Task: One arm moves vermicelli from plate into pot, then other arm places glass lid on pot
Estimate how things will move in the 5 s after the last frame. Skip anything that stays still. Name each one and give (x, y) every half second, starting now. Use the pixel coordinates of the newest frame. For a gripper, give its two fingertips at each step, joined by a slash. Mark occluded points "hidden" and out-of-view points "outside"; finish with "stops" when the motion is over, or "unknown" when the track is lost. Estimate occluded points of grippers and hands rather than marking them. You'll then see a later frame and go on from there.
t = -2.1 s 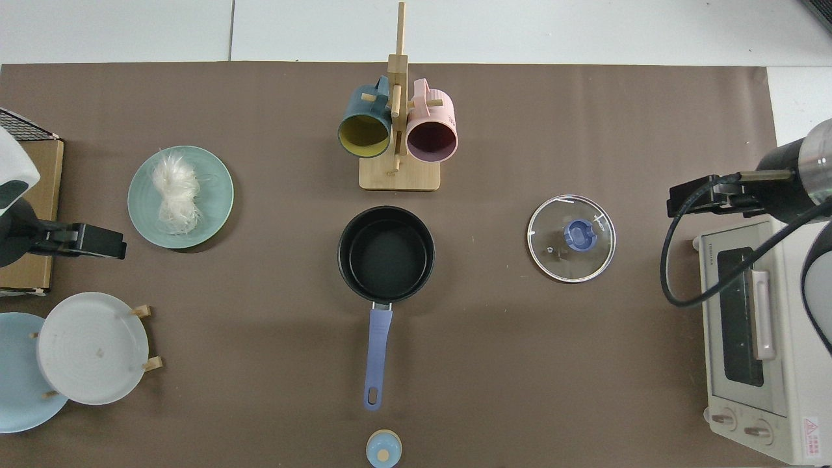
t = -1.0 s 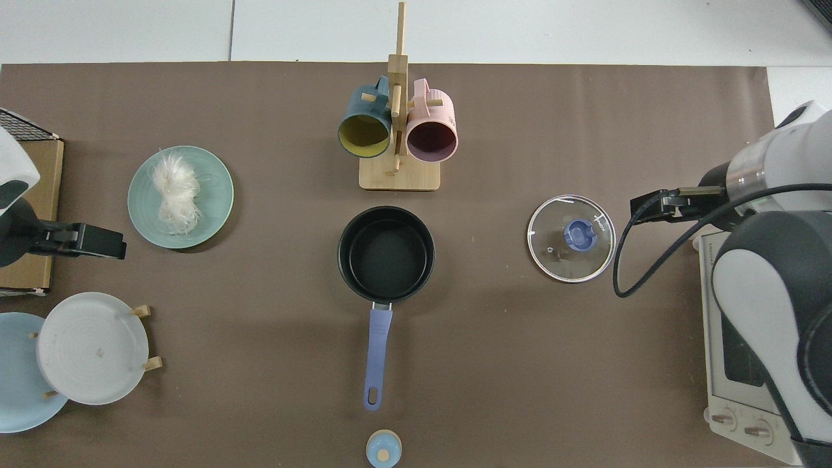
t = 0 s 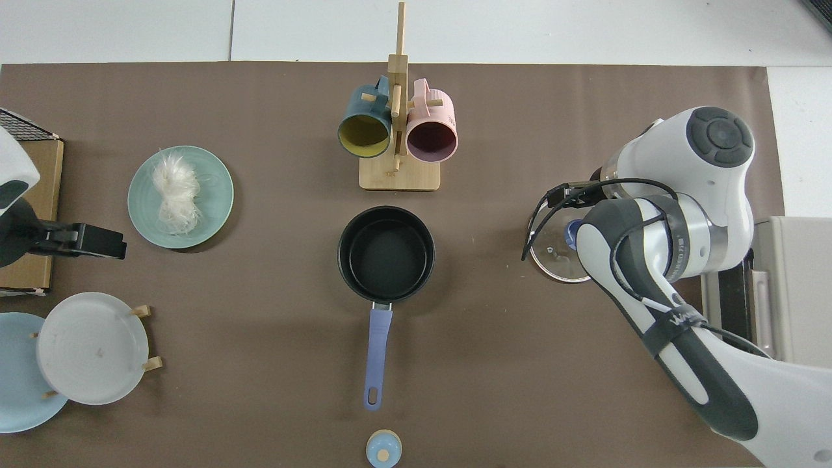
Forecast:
white vermicelli bundle: (175, 194) (175, 194) (175, 194) (175, 194) (175, 194) (175, 194) (175, 194) (177, 195) (175, 194) (228, 210) (310, 236)
glass lid with blue knob: (571, 239) (571, 239) (571, 239) (573, 235) (586, 220) (605, 234) stops
robot's left gripper: (120, 251)/(50, 248) (120, 251)/(50, 248) (120, 251)/(50, 248) (120, 251)/(50, 248) (129, 227)/(60, 224) (179, 164)/(127, 177) (186, 171)/(140, 184) (201, 176)/(157, 192) (192, 180)/(169, 188) (198, 167)/(175, 172) (321, 211)/(297, 216)
robot's right gripper: (606, 205)/(558, 206) (598, 226)/(552, 228) (601, 234)/(556, 238) (586, 233)/(565, 234) (600, 214)/(577, 216) (622, 229)/(595, 231) stops

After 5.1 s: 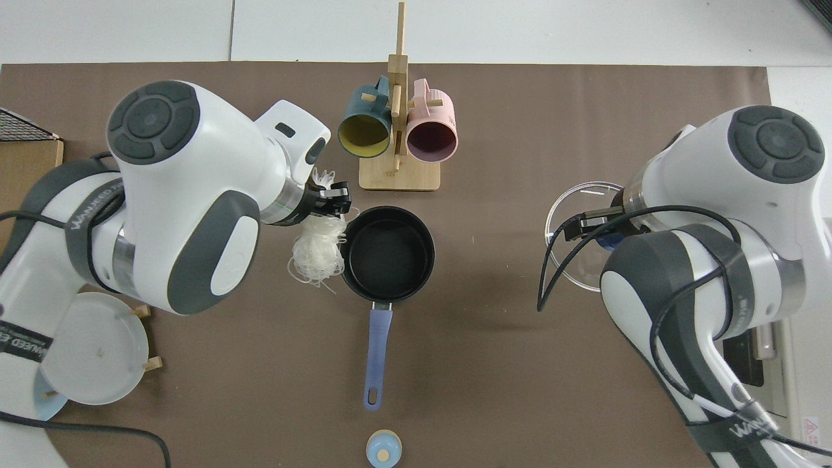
white vermicelli bundle: (320, 239) (388, 268) (392, 273) (392, 265) (393, 256) (393, 256) hidden hidden hidden hidden hidden
glass lid with blue knob: (601, 237) (601, 237) (598, 238) (583, 243) (539, 257) (474, 276) (409, 266) (393, 259) (387, 255) stops
robot's left gripper: (337, 214)/(313, 219) (406, 243)/(386, 247) (406, 257)/(386, 260) (404, 233)/(366, 240) (325, 195)/(270, 202) (163, 202)/(98, 198) (123, 210)/(59, 199) stops
robot's right gripper: (617, 232)/(590, 235) (617, 232)/(590, 234) (616, 232)/(590, 235) (599, 238)/(573, 239) (554, 251)/(527, 249) (494, 276)/(468, 270) (428, 265)/(405, 256) (401, 257)/(379, 248) stops

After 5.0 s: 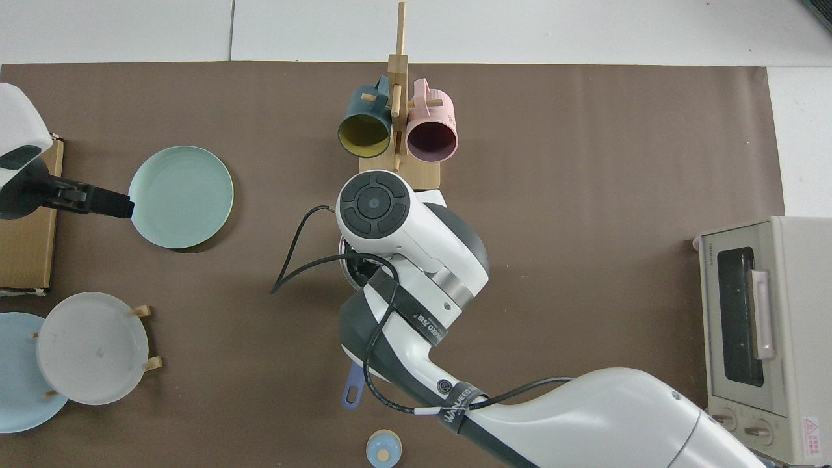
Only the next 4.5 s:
robot's right gripper: (402, 253)/(382, 242) (404, 254)/(384, 243) (404, 261)/(385, 250) (406, 262)/(386, 251) (419, 266)/(380, 243) (416, 262)/(370, 236) (457, 235)/(401, 216) (574, 194)/(514, 183) (715, 179)/(649, 173) (796, 202)/(722, 196)

